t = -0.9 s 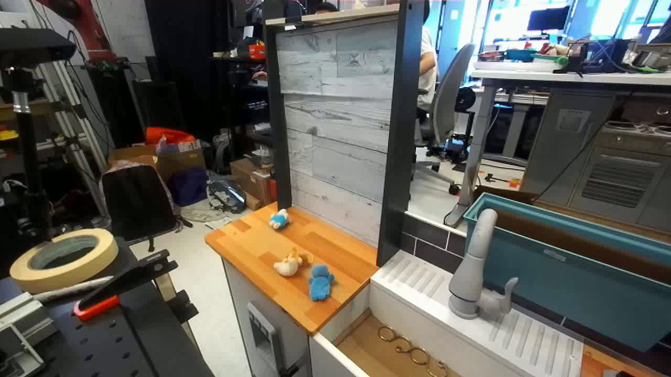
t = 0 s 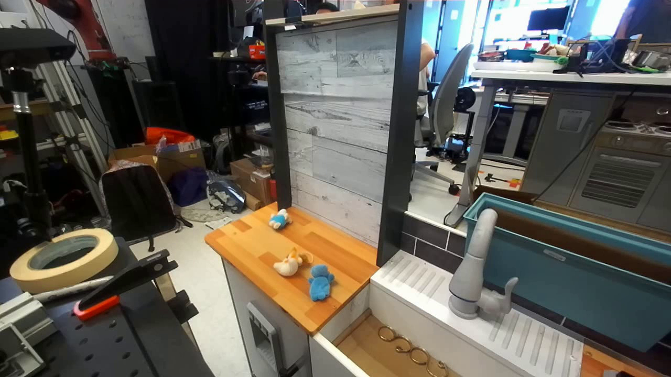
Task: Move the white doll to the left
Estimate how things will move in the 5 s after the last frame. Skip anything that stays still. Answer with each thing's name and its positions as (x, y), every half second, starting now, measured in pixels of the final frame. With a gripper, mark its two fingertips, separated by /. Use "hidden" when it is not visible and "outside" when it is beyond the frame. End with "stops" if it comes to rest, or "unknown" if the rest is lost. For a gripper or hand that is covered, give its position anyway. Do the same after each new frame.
gripper: outside outside outside (294, 58)/(237, 54) (312, 141)/(268, 132) (307, 194)/(270, 183) (308, 221)/(274, 210) (307, 247)/(275, 235) (305, 262)/(274, 250) (302, 277)/(275, 267) (296, 274)/(286, 270)

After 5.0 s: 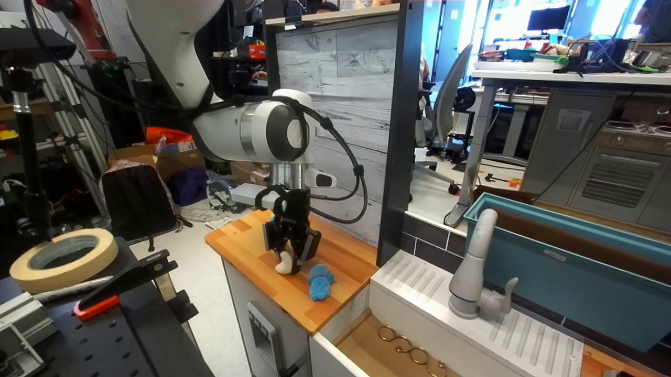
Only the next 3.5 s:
white plush doll: (287, 261) (279, 242) (267, 231) (253, 231) (253, 234) (258, 241) (265, 247) (266, 247)
gripper: (296, 274)/(286, 270) (290, 263)/(287, 262) (273, 246)/(270, 245) (260, 247)/(257, 247) (261, 250)/(257, 249) (271, 251)/(255, 249) (285, 244)/(252, 242) (288, 226)/(253, 225)

